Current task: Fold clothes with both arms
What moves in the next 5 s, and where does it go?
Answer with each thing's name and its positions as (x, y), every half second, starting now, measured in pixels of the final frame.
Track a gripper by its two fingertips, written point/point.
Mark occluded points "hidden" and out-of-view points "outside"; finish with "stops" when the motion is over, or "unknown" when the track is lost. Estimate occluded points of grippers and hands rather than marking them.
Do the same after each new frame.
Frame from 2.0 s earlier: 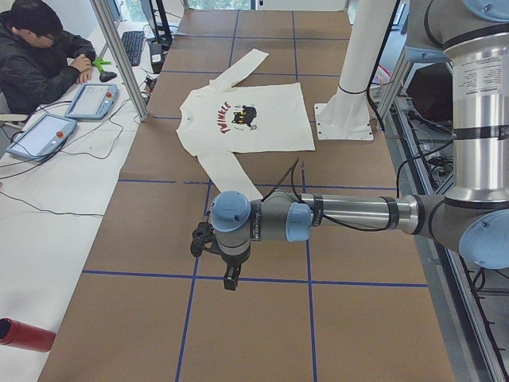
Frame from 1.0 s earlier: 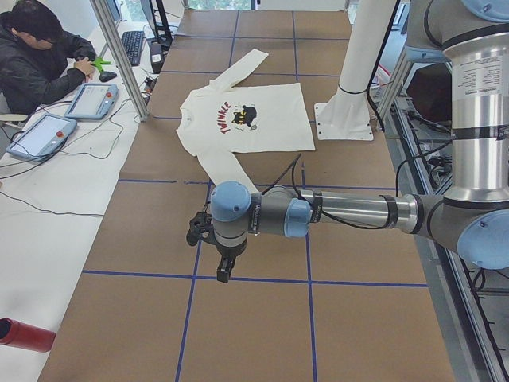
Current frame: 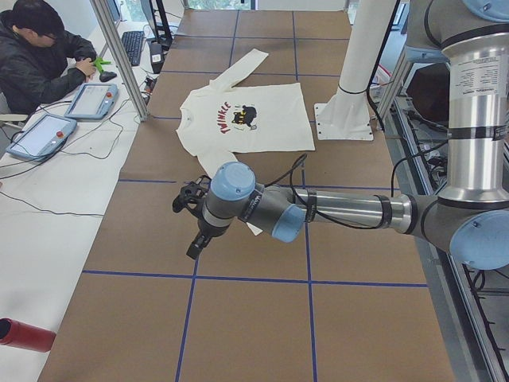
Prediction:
robot's left gripper: (191, 250)/(209, 227) (176, 232)/(197, 212) stops
robot's right gripper: (241, 3)/outside (234, 3)/outside (232, 17)/(231, 11) (240, 38)/(240, 33) (253, 48)/(253, 44) stops

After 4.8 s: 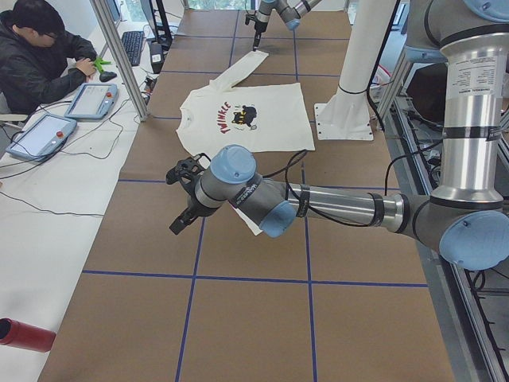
robot's right gripper: (254, 51)/(254, 48) (253, 52)/(254, 48) (253, 52)/(253, 49) (252, 50)/(252, 50) (250, 45)/(250, 45) (234, 45)/(234, 45) (210, 55)/(210, 55) (201, 83)/(201, 83) (212, 117)/(212, 117) (215, 125)/(215, 124) (210, 124)/(213, 114)

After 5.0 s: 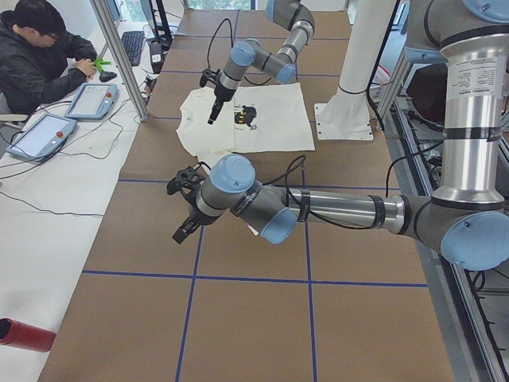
robot's left gripper: (180, 237)/(201, 217) (181, 223)/(203, 206) (212, 211)/(229, 193) (239, 216)/(253, 199) (259, 225)/(273, 210) (265, 224)/(278, 211) (267, 223)/(277, 214) (271, 219)/(271, 218) (257, 203)/(257, 202) (219, 164)/(220, 164) (205, 115)/(205, 115)
robot's right gripper: (209, 122)/(213, 113) (193, 86)/(197, 75) (198, 55)/(198, 46) (213, 34)/(210, 26) (222, 27)/(219, 20) (225, 26)/(222, 19) (226, 26)/(223, 19) (226, 26)/(223, 19) (226, 27)/(223, 19) (226, 23)/(222, 15) (225, 19)/(221, 12)

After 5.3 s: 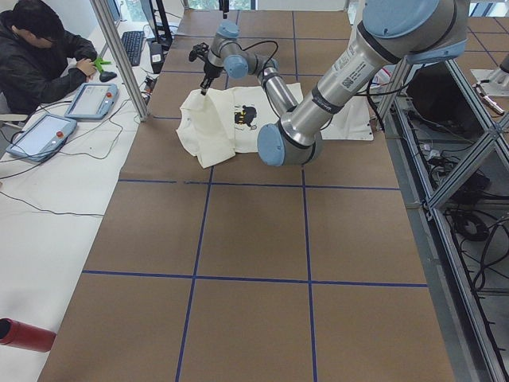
robot's left gripper: (203, 95)/(203, 95) (215, 92)/(215, 92) (223, 93)/(224, 92) (230, 89)/(231, 89) (230, 81)/(234, 76) (217, 95)/(226, 83) (206, 118)/(218, 108) (208, 138)/(221, 126) (209, 143)/(222, 130) stops
robot's right gripper: (225, 19)/(221, 11) (225, 18)/(221, 11) (225, 18)/(221, 11) (225, 18)/(221, 11) (224, 18)/(220, 11) (220, 27)/(216, 20) (218, 48)/(215, 40) (221, 73)/(220, 62) (222, 100)/(221, 87) (223, 105)/(220, 92) (224, 104)/(221, 91)

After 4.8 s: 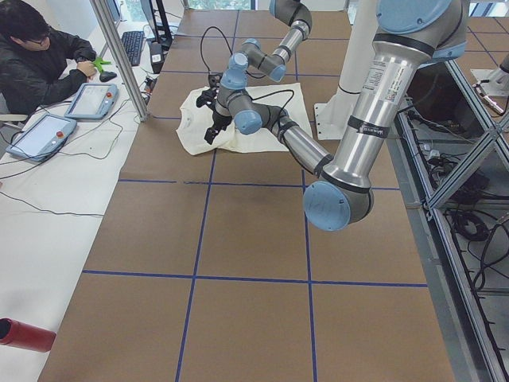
robot's right gripper: (224, 105)/(220, 92) (225, 104)/(221, 92) (224, 102)/(221, 92) (221, 97)/(221, 96) (224, 105)/(223, 98) (226, 105)/(225, 99) (227, 106)/(225, 100) (228, 106)/(226, 100) (226, 102)/(226, 101) (222, 98)/(222, 98) (221, 93)/(220, 90)

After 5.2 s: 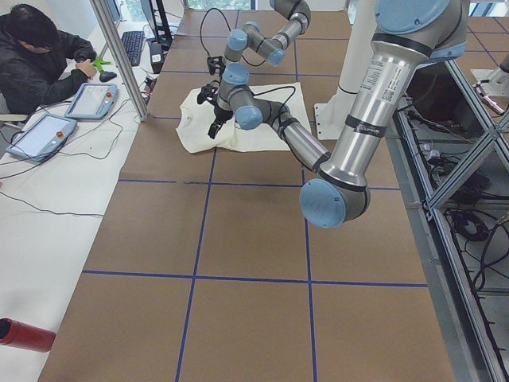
robot's left gripper: (215, 135)/(225, 121) (237, 122)/(241, 105) (267, 118)/(267, 100) (297, 128)/(292, 114) (308, 145)/(303, 135) (310, 151)/(306, 142) (311, 153)/(308, 144) stops
robot's right gripper: (226, 91)/(224, 83) (245, 71)/(246, 62) (266, 66)/(269, 63) (278, 69)/(284, 67) stops

